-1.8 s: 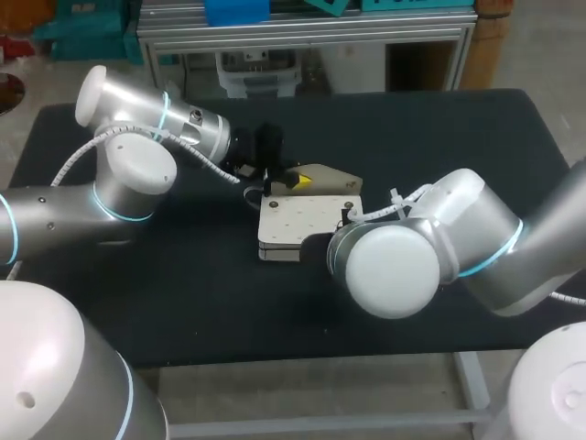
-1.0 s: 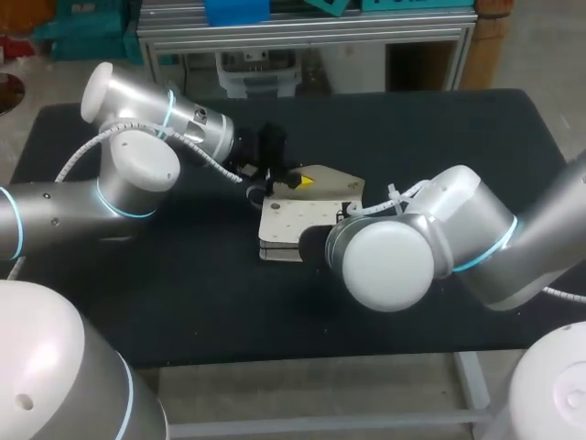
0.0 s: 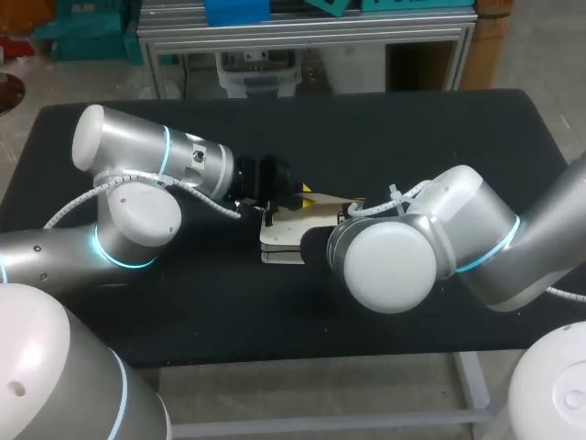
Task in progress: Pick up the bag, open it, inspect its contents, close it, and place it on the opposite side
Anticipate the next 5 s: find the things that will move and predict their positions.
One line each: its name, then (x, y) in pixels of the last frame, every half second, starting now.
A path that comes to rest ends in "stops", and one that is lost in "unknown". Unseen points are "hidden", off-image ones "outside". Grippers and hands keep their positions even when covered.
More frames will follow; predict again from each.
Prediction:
robot's left gripper: (308, 198) (304, 207) (303, 207) (302, 206) (303, 208) (297, 198) (298, 200) (294, 219) (293, 219) (298, 214) (293, 219)

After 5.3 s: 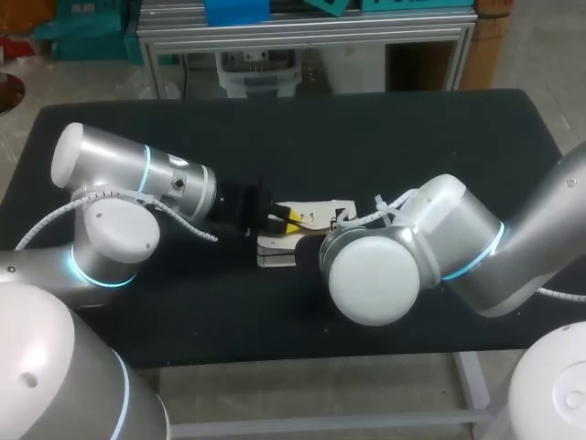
robot's left gripper: (294, 223) (296, 220) (291, 225) (295, 217) (281, 202) (273, 191) (264, 186) (253, 194) (247, 197) (246, 197) (241, 198)
robot's right gripper: (339, 242) (339, 242) (339, 242) (339, 242) (339, 242) (338, 234) (349, 213) (355, 198) (358, 190) (358, 185) (363, 180)

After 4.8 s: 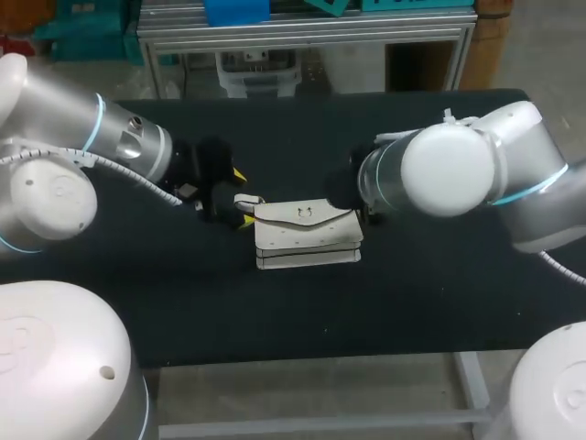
robot's left gripper: (242, 198) (238, 197) (228, 193) (229, 192) (233, 185) (236, 186) (240, 188) (240, 192) (244, 193) (249, 200) (251, 205)
robot's right gripper: (360, 183) (359, 177) (357, 181) (357, 184) (363, 168) (365, 161) (369, 164) (376, 175) (377, 180) (362, 193) (356, 202)

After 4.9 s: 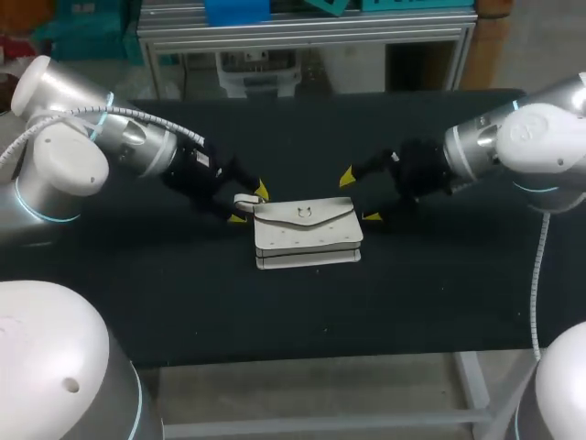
robot's left gripper: (251, 204) (252, 208) (258, 216) (259, 222) (262, 219) (263, 221) (265, 223) (264, 221) (266, 221) (265, 223) (262, 218)
robot's right gripper: (359, 199) (350, 204) (348, 211) stops

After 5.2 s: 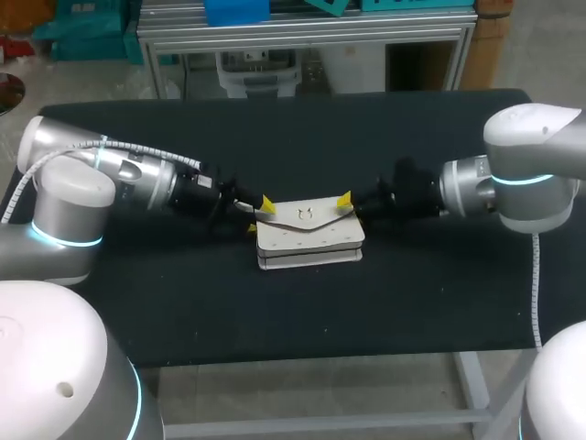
cream flap handbag: (308, 232) (306, 229) (305, 226) (304, 226) (305, 226) (308, 225) (310, 226) (311, 227) (305, 223) (282, 217) (270, 213)
robot's left gripper: (265, 216) (263, 214) (260, 211) (255, 215) (253, 217) (262, 221) (262, 220) (264, 223) (262, 221) (236, 210) (226, 203)
robot's right gripper: (347, 212) (346, 207) (345, 208) (350, 206) (347, 207) (345, 206) (349, 203) (359, 204) (377, 203) (399, 199) (405, 197)

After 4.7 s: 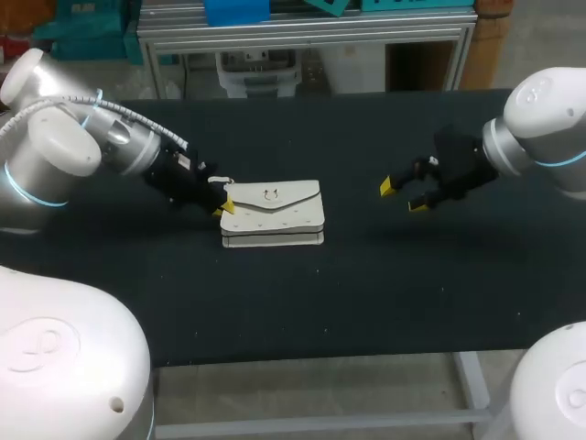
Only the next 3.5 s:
cream flap handbag: (271, 214) (270, 212) (246, 199) (198, 177) (165, 161) (154, 156) (137, 148) (110, 135)
robot's left gripper: (227, 208) (226, 203) (204, 192) (156, 172) (123, 156) (110, 149) (95, 138) (70, 129)
robot's right gripper: (402, 198) (405, 197) (441, 183) (463, 171) (472, 161) (478, 150) (486, 144) (490, 137)

